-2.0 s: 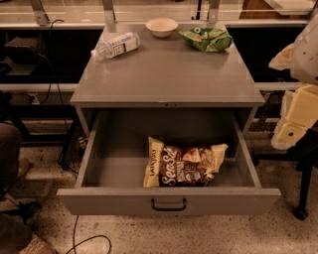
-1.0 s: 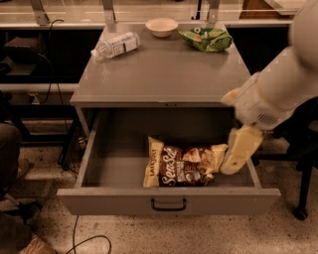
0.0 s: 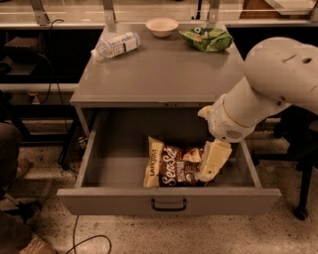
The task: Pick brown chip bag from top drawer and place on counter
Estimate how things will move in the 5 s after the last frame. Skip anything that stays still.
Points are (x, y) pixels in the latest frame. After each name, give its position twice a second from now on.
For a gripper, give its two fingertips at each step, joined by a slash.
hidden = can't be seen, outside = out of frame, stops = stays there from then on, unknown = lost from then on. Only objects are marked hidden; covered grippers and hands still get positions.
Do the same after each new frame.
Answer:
brown chip bag: (183, 165) (183, 165) (183, 165) (183, 165) (183, 165) (183, 165) (183, 165) (183, 165) (183, 165) (184, 163) (186, 157)
robot gripper: (204, 178)/(199, 114) (196, 175)/(192, 116) (191, 172)/(189, 118) (188, 171)/(188, 120) (186, 174)/(186, 124) (185, 180)/(184, 130) (187, 183)/(186, 133) (185, 186)/(185, 137) (182, 189)/(184, 141) (181, 178)/(183, 152) (182, 163)/(185, 147)

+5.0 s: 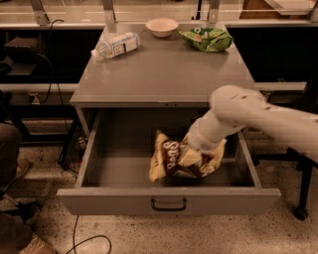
brown chip bag: (186, 157) (196, 141) (205, 124) (209, 115) (215, 94) (211, 74) (211, 64) (213, 64) (216, 64) (218, 64) (219, 66)
robot gripper: (182, 163)/(185, 147) (194, 148)/(196, 130) (205, 132)/(208, 114) (208, 123)/(211, 104) (212, 101)/(216, 80) (209, 82)/(212, 61) (207, 73)/(211, 53) (209, 72)/(213, 53) (211, 72)/(215, 54) (213, 73)/(218, 55) (220, 82)/(226, 50)

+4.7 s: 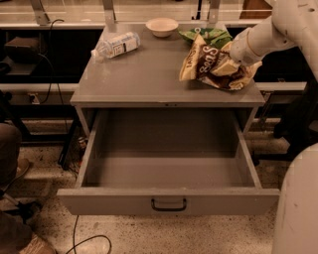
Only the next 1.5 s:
robot gripper: (214, 73)/(218, 55) (223, 86)/(229, 47) (232, 90)/(240, 43) (243, 91)/(251, 41)

